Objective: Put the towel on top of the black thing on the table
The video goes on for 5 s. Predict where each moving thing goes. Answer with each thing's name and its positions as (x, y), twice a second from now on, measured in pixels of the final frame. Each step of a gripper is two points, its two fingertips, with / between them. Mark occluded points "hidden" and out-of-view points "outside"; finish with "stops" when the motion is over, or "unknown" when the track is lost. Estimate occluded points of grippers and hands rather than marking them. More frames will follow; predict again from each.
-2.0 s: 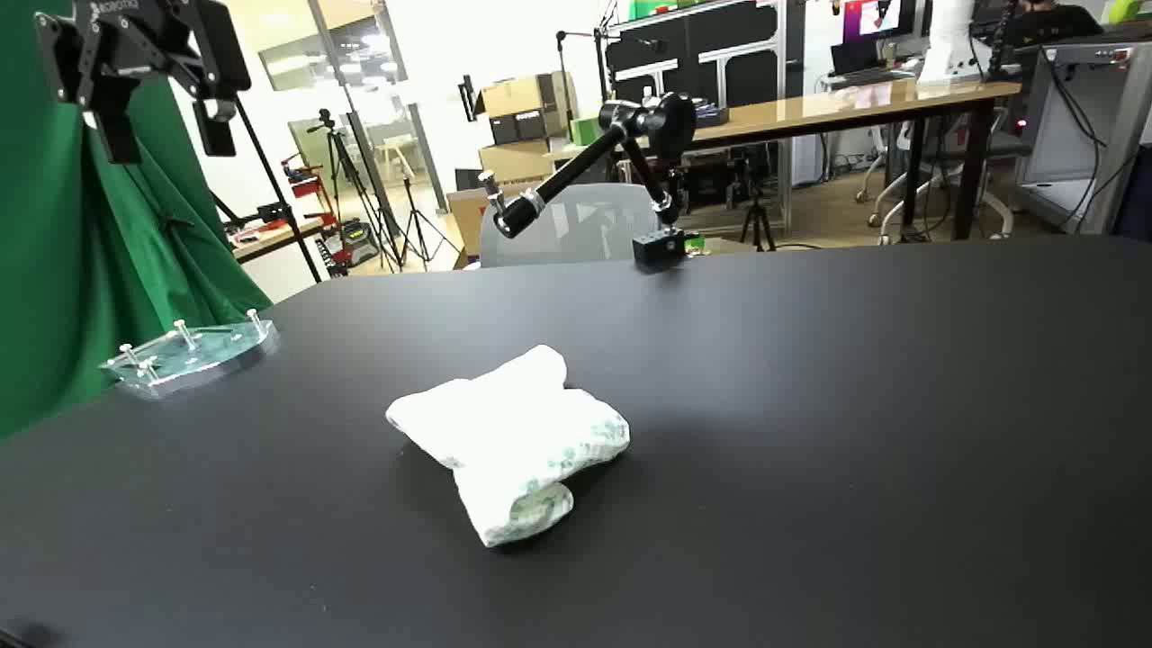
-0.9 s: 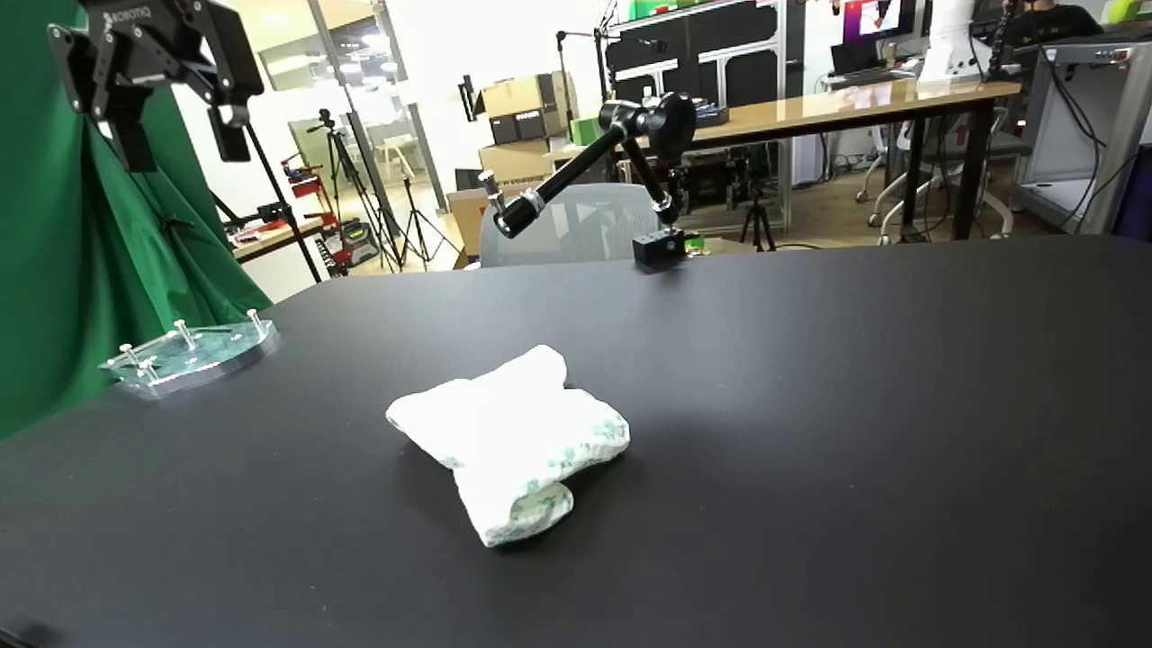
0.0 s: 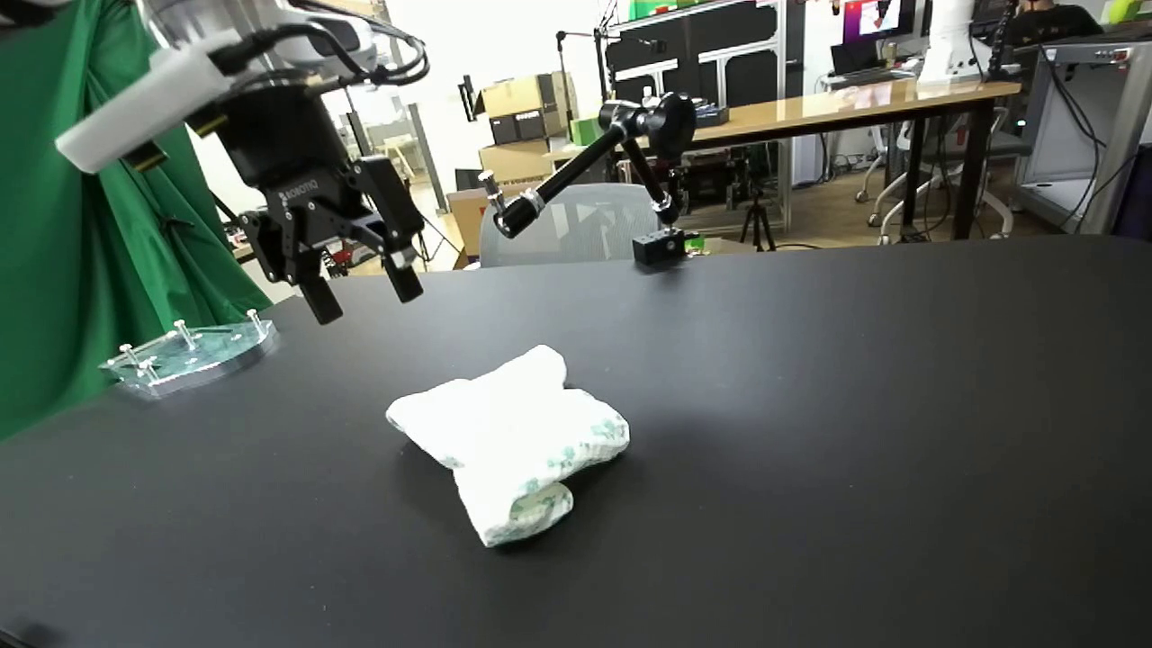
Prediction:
gripper: (410, 300)/(335, 321) (430, 367)/(359, 370) (422, 384)/(357, 376) (418, 390)/(355, 379) (418, 390)/(355, 379) (451, 388)/(389, 379) (485, 407)/(437, 398) (466, 404)/(449, 401) (451, 397)/(450, 397) (465, 401)/(438, 397) (478, 412)/(420, 403)

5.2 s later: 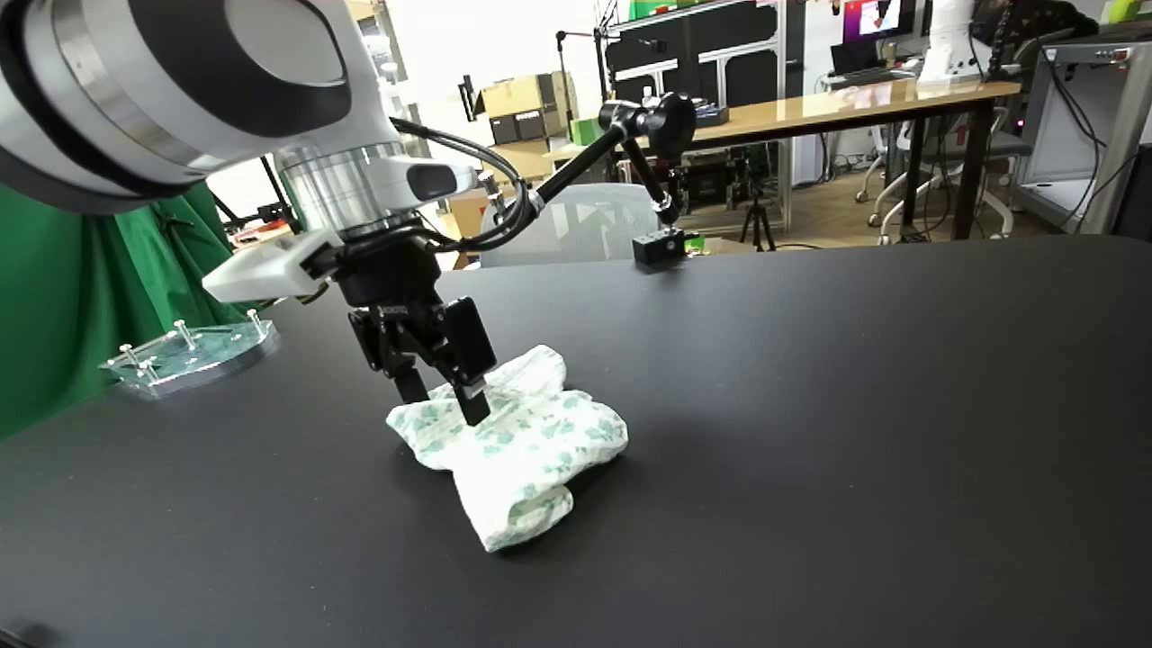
white towel with green pattern: (513, 443) (515, 446) (492, 414) (468, 379) (444, 298) (458, 201) (490, 163) (498, 175) (501, 194) (504, 213) (513, 227)
gripper: (477, 420)/(420, 410) (464, 434)/(438, 429) (449, 424)/(448, 423) (425, 321)/(425, 321) (409, 178)/(408, 178) (433, 58)/(433, 58) (497, 16)/(496, 16) (539, 41)/(539, 41) (556, 114)/(556, 114) (591, 167)/(591, 166) (607, 209)/(605, 203)

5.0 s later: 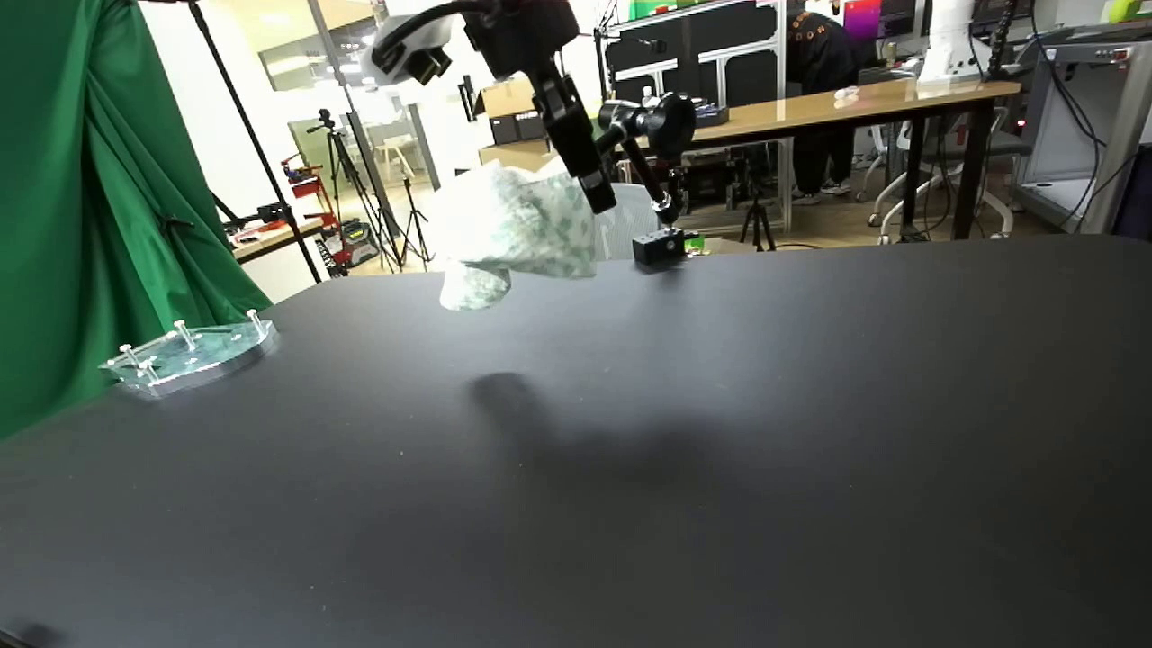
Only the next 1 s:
gripper: (607, 209)/(605, 203) (576, 221)/(561, 204) (482, 247)/(446, 244)

